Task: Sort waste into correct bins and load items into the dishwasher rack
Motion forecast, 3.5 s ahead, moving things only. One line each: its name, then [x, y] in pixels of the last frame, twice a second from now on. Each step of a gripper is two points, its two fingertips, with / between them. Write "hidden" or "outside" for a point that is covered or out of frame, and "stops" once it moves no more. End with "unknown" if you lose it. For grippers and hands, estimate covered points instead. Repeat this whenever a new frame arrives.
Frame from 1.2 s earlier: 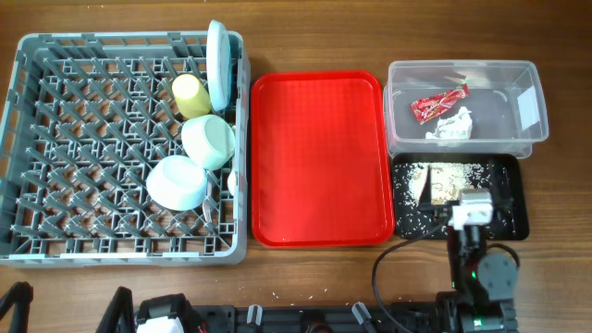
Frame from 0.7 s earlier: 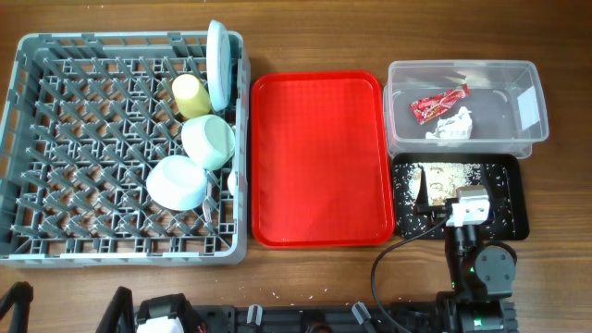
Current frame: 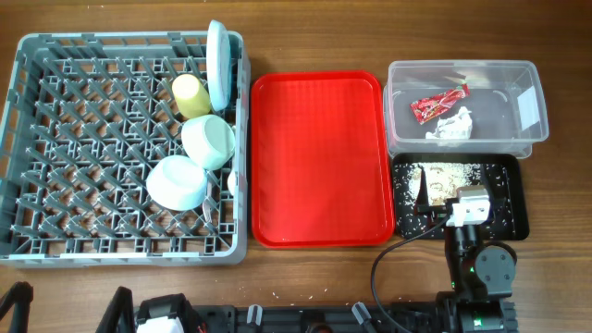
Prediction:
robot's left gripper: [30, 276]/[128, 279] [32, 275]/[128, 278] [81, 165]/[165, 185] [98, 159]/[152, 158] [114, 168]/[155, 155] [136, 180]/[174, 166] [140, 178]/[192, 177] [140, 177]/[192, 177]

